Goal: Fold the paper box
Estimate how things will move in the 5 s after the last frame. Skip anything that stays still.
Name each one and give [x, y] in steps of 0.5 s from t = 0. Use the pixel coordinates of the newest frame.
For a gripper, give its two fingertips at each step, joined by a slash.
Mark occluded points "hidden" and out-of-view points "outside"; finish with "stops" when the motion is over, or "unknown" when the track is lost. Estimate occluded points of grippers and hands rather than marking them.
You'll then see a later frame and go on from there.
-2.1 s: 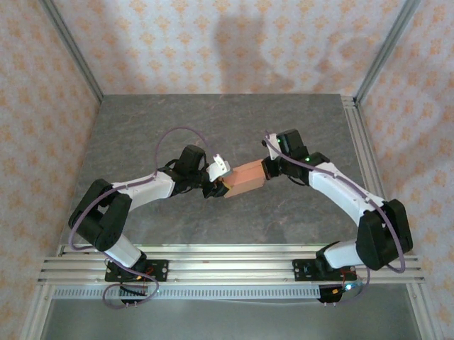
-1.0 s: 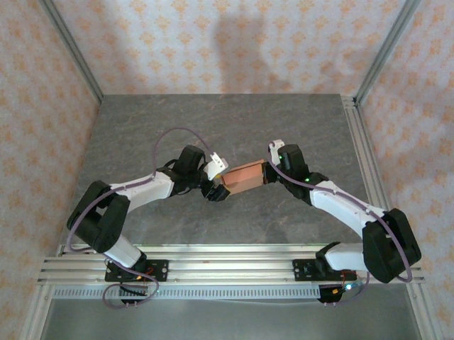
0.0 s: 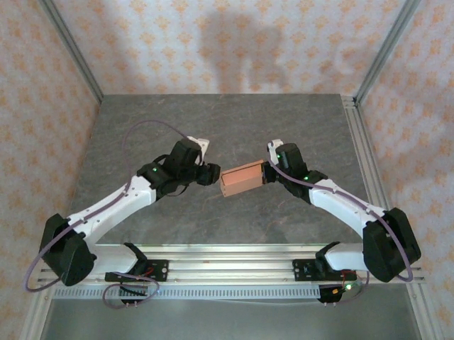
robot's left gripper: [203, 167]/[217, 170] [215, 177]/[224, 176] [223, 180]/[228, 179] [224, 180]/[228, 179] [225, 178]/[229, 178] [224, 181]/[229, 180] [215, 177]/[231, 174] [218, 171]/[229, 167] [216, 180]/[225, 177] stops
robot's right gripper: [264, 165]/[264, 165] [264, 165]/[264, 165] [264, 165]/[264, 165] [264, 165]/[264, 165] [264, 165]/[265, 165] [265, 168]/[265, 168] [265, 168]/[265, 168] [264, 169]/[265, 169] [263, 169]/[264, 169] [262, 175]/[272, 172] [258, 168]/[273, 166]

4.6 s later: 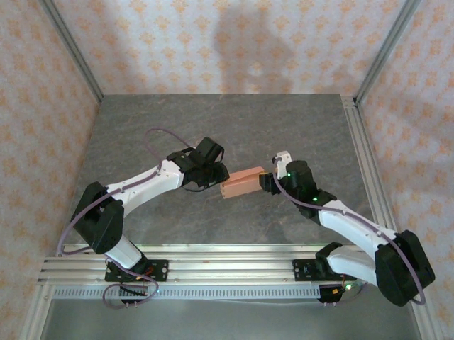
robot's left gripper: [217, 180]/[225, 177] [218, 181]/[226, 177] [216, 184]/[228, 178] [215, 186]/[227, 180] [220, 186]/[225, 183] [222, 184]/[227, 182] [215, 183]/[231, 176] [225, 145]/[248, 155] [235, 161]/[241, 183] [235, 168]/[238, 184] [235, 170]/[236, 179]
robot's right gripper: [261, 175]/[273, 171] [257, 166]/[272, 165] [257, 170]/[266, 171] [257, 169]/[264, 169] [257, 168]/[263, 169] [263, 167]/[264, 167] [264, 161]/[277, 164] [274, 161]/[292, 166] [279, 166]/[298, 170] stops

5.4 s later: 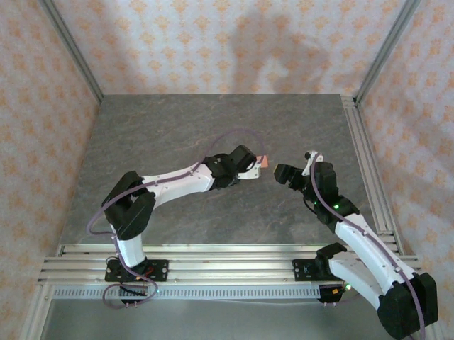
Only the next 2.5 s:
robot's left gripper: [232, 160]/[233, 171] [228, 150]/[230, 175] [190, 144]/[209, 163] [134, 159]/[161, 160] [139, 162]/[164, 161] [138, 160]/[163, 159]
robot's right gripper: [279, 166]/[297, 171] [279, 166]/[298, 171] [281, 163]/[303, 168] [310, 156]/[335, 164] [309, 157]/[332, 164] [308, 154]/[331, 160]

